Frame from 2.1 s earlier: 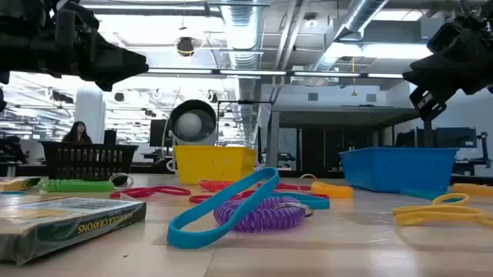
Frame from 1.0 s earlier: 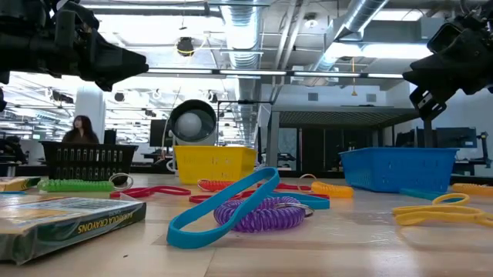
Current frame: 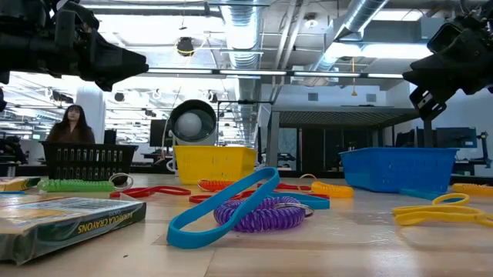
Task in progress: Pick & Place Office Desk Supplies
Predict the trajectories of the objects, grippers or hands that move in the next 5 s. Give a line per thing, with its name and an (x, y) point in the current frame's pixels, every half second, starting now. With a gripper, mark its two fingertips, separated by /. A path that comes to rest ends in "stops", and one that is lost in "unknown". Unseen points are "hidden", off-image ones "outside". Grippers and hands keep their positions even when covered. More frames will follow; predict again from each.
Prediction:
robot's left gripper: (148, 68)/(146, 62) (148, 67)/(146, 61) (148, 64)/(146, 57) (148, 49)/(145, 40) (147, 38)/(143, 26) (146, 34)/(143, 24) (148, 43)/(146, 33) (150, 49)/(147, 40) (150, 55)/(148, 46) stops
robot's right gripper: (409, 72)/(404, 80) (409, 72)/(404, 80) (409, 69)/(403, 77) (400, 58)/(394, 66) (409, 17)/(403, 25) (401, 19)/(396, 26) (424, 43)/(421, 49) (462, 101)/(462, 107) (482, 135)/(472, 134) (485, 148)/(470, 147) outside/(481, 178)

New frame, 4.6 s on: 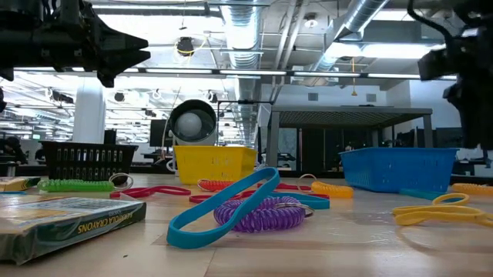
orange coil keychain: (475, 189) (476, 190) (478, 190) (475, 183) (453, 149) (431, 115) (404, 108) (387, 123) (387, 129) hidden hidden
robot's right gripper: (486, 155)/(471, 152) outside/(483, 182) (490, 203)/(480, 197) (488, 202)/(487, 201) outside (446, 104)/(446, 104) (396, 98)/(396, 98) (390, 118)/(390, 118) (387, 120)/(387, 122) (389, 127)/(392, 131) (404, 105)/(404, 112)

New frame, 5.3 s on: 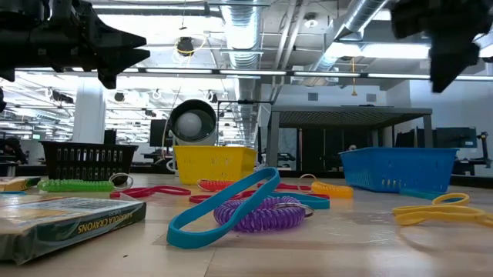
yellow rubber band: (444, 212) (444, 212) (444, 212) (444, 212) (444, 212) (444, 214) (444, 215) (418, 169) (323, 113) (287, 78) (266, 61)
robot's left gripper: (150, 54)/(146, 44) (149, 45)/(143, 33) (161, 56)/(157, 45) (174, 64)/(171, 54) (170, 74)/(166, 65) (168, 78)/(164, 69) (168, 77)/(165, 68) (169, 75)/(166, 66) (183, 49)/(178, 38) (204, 49)/(200, 37) (244, 48)/(240, 26)
robot's right gripper: (435, 84)/(438, 93) outside outside/(481, 122) (457, 147)/(439, 152) (457, 157)/(433, 163) (491, 220)/(458, 218) (450, 224)/(448, 223) (397, 132)/(397, 132) (316, 38)/(316, 38) (284, 21)/(284, 21) (273, 7)/(273, 7)

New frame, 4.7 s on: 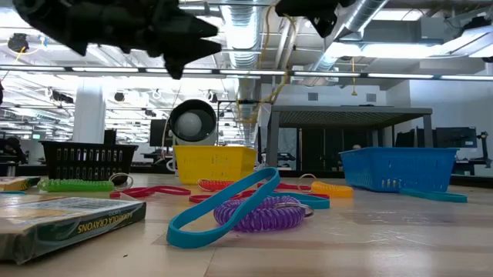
yellow rubber band: (267, 68) (265, 57) (264, 50) (262, 57) (245, 91) (226, 110) (214, 137) hidden hidden hidden hidden
robot's left gripper: (221, 45)/(217, 31) (256, 47)/(255, 22) (265, 37)/(265, 22) (263, 39)/(263, 39) (252, 40)/(252, 40) (227, 65)/(227, 65) (225, 106)/(225, 106) (217, 127)/(219, 126) (216, 122)/(222, 116) (178, 78)/(179, 61) (92, 61)/(75, 31)
robot's right gripper: (276, 13)/(276, 13) outside outside outside outside/(266, 10) outside/(283, 14) outside/(314, 1) outside/(319, 10) outside/(322, 15) (328, 4)/(324, 19) (324, 1)/(320, 16)

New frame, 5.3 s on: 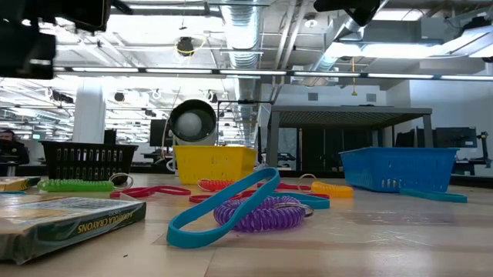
yellow and green crayon box: (52, 222) (52, 222) (52, 222) (52, 222) (52, 222) (44, 225) (26, 223) (56, 142) (129, 34) (116, 73) (103, 99)
robot's left gripper: (19, 64)/(10, 17) outside outside outside outside outside outside (18, 30)/(18, 30) outside (98, 31)/(98, 31) (90, 71)/(90, 71)
robot's right gripper: outside/(316, 10) outside outside outside outside outside outside outside outside outside outside

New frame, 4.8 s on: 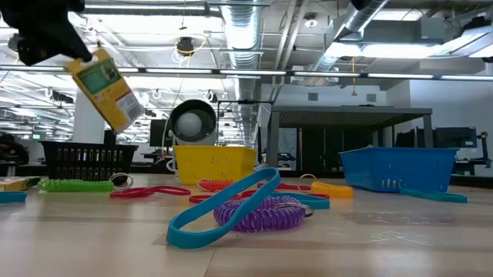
yellow and green crayon box: (106, 91) (96, 116) (87, 134) (83, 139) (80, 145) hidden hidden hidden hidden hidden hidden
robot's left gripper: (91, 61)/(91, 61) (83, 88)/(83, 88) (77, 109)/(77, 109) (73, 110)/(75, 108) (79, 102)/(83, 95) (66, 98)/(67, 90) (69, 46)/(59, 23) (61, 63)/(49, 56) (23, 86)/(10, 79) (3, 140)/outside (9, 169)/outside

